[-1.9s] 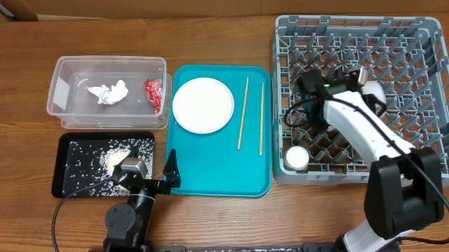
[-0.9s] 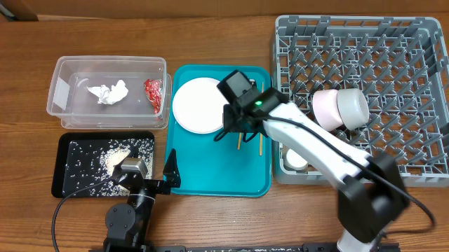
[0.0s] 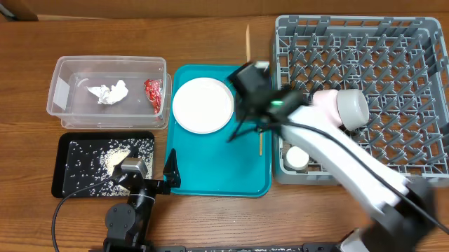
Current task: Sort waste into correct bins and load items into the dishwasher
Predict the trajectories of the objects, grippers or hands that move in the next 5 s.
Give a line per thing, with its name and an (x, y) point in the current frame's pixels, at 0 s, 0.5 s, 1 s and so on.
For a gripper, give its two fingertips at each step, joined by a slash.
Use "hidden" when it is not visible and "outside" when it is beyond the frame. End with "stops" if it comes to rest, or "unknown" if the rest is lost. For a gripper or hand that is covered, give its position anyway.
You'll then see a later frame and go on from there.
wooden chopstick: (248, 67) (292, 74) (291, 95) (290, 99) stops
wooden chopstick: (262, 119) (262, 119) (262, 119) (262, 119) (258, 120) (246, 113) (277, 99) (282, 104) stops
pale pink plate: (203, 105) (203, 105) (203, 105) (203, 105) (203, 105) (203, 105) (203, 105) (203, 105) (203, 106) (206, 117) (289, 59)
robot's right gripper: (254, 101)/(255, 101) (291, 102)/(293, 102) (236, 115)/(251, 112) (252, 121)/(266, 118) (257, 133)/(261, 132) (253, 120)/(253, 120) (286, 97)/(290, 97) (241, 96)/(254, 95) (230, 112)/(240, 113) (238, 113)/(239, 113) (334, 71)/(334, 71)

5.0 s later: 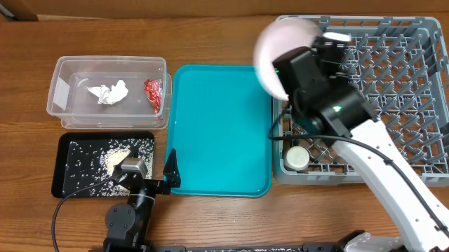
pale pink plate: (289, 59) (415, 43) (412, 56) (401, 59) (391, 58) stops
robot's right gripper: (334, 71)/(334, 71) (439, 76)/(439, 76) (430, 80)/(430, 80) (412, 72)/(413, 73) (384, 71)/(390, 71) (311, 74)/(347, 76) (298, 129)/(341, 120) (320, 147)/(364, 137) (339, 141)/(389, 133) (358, 132)/(403, 137) (332, 141)/(367, 144)

